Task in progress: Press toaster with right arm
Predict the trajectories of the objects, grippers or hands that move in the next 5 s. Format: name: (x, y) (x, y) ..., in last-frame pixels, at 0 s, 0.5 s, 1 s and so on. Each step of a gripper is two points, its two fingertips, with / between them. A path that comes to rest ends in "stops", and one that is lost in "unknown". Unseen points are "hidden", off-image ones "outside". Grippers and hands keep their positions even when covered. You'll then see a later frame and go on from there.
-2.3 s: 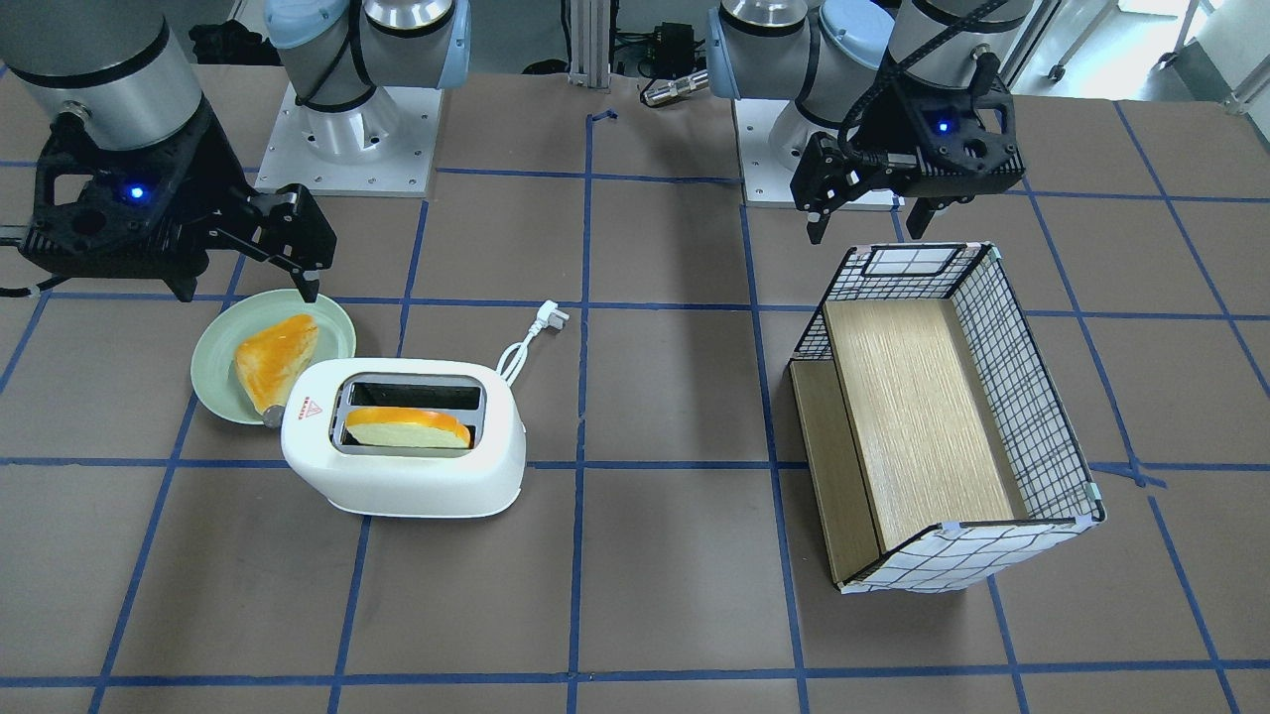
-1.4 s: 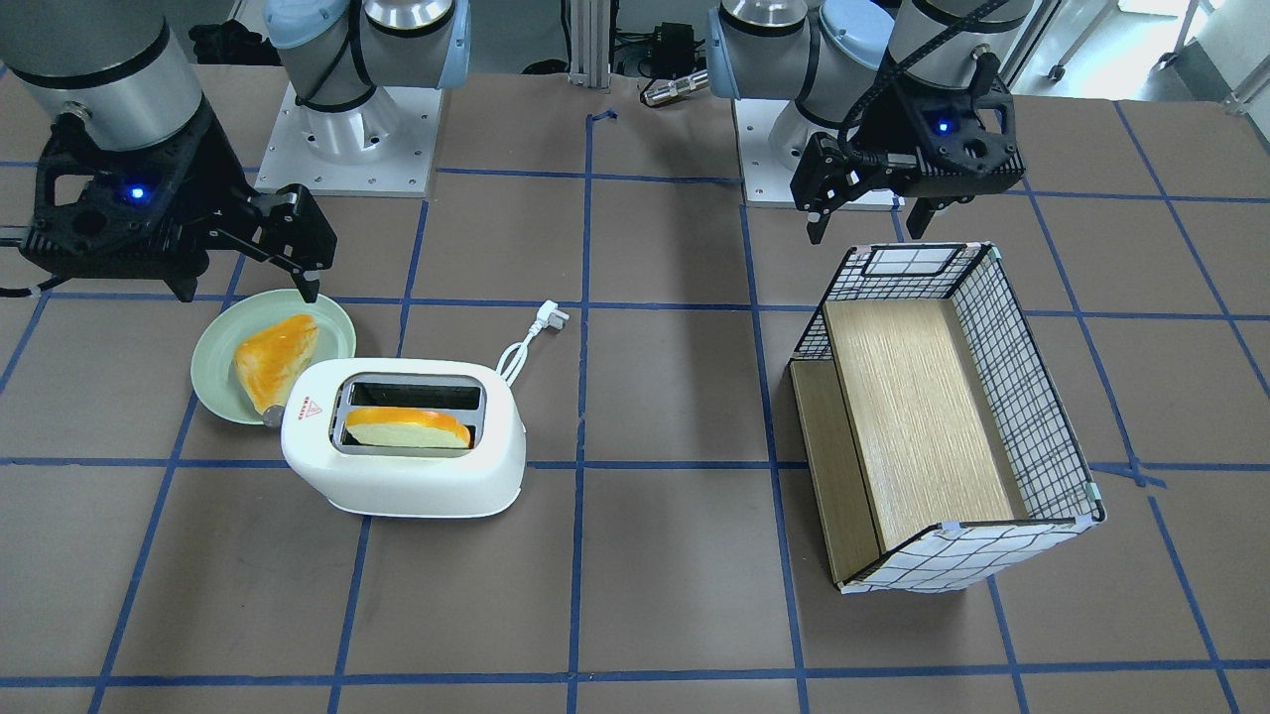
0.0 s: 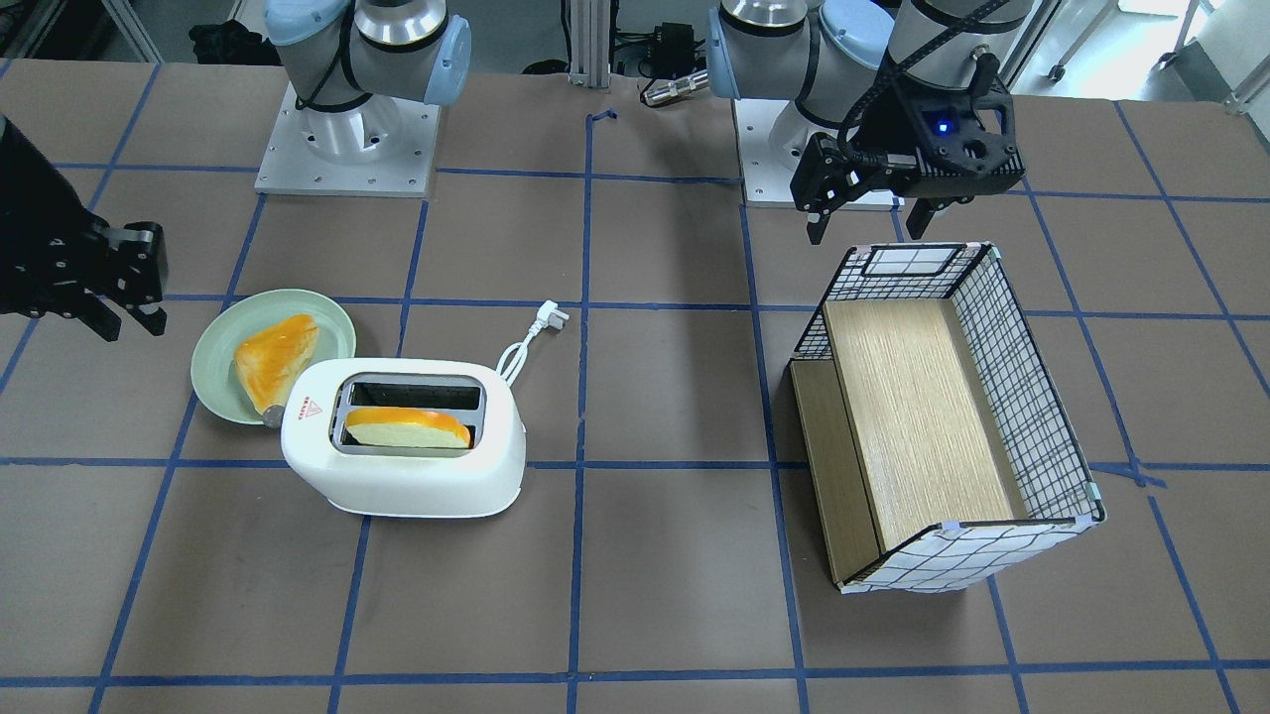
robot's right gripper: (175, 321)/(103, 331) (161, 349)/(161, 349) (195, 373)/(195, 373) (194, 407)/(194, 407) (235, 408)/(235, 408) (260, 414)/(259, 414) (274, 414)/(274, 414) (279, 413)/(279, 413) (280, 415)/(280, 415) (285, 416)/(285, 416) (285, 425)/(285, 425)

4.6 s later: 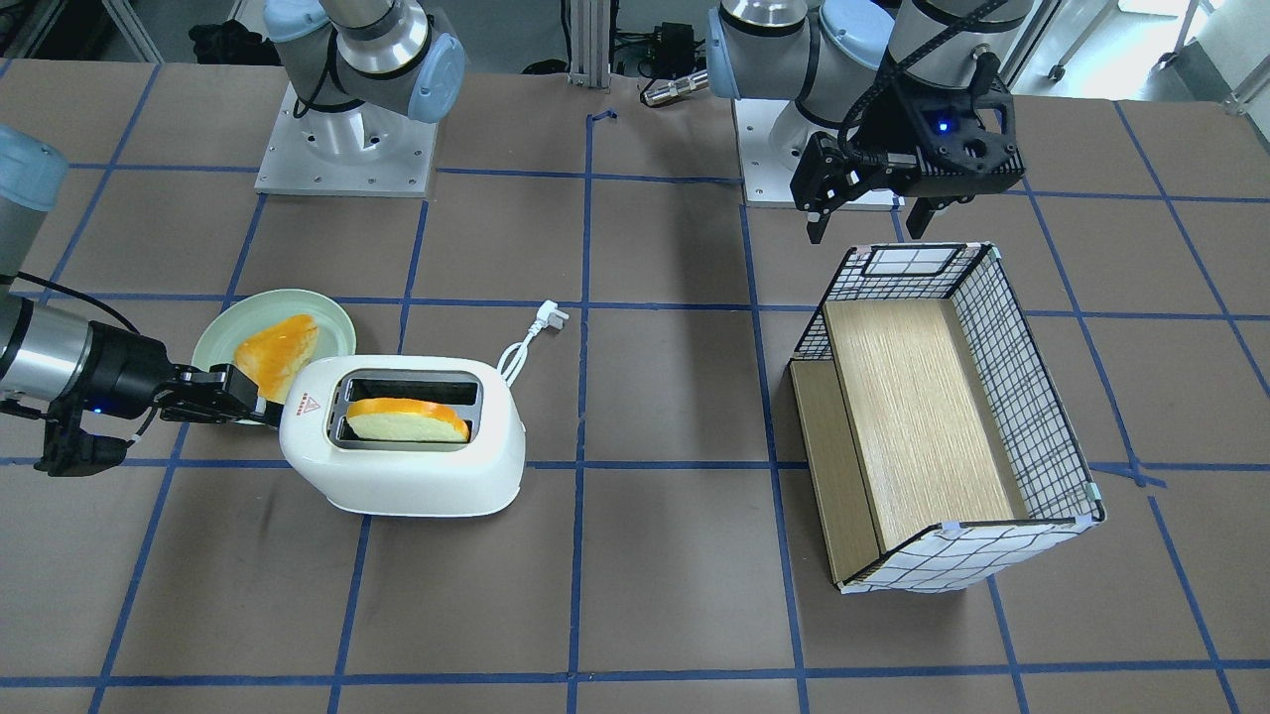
robot's right gripper: (285, 417)/(285, 417) (285, 426)/(285, 426) (285, 429)/(285, 429) (273, 429)/(273, 429) (227, 402)/(226, 402) (153, 360)/(117, 360) (119, 294)/(24, 290) (196, 283)/(96, 266) (294, 289)/(190, 277) (323, 277)/(211, 280) (298, 279)/(180, 283)

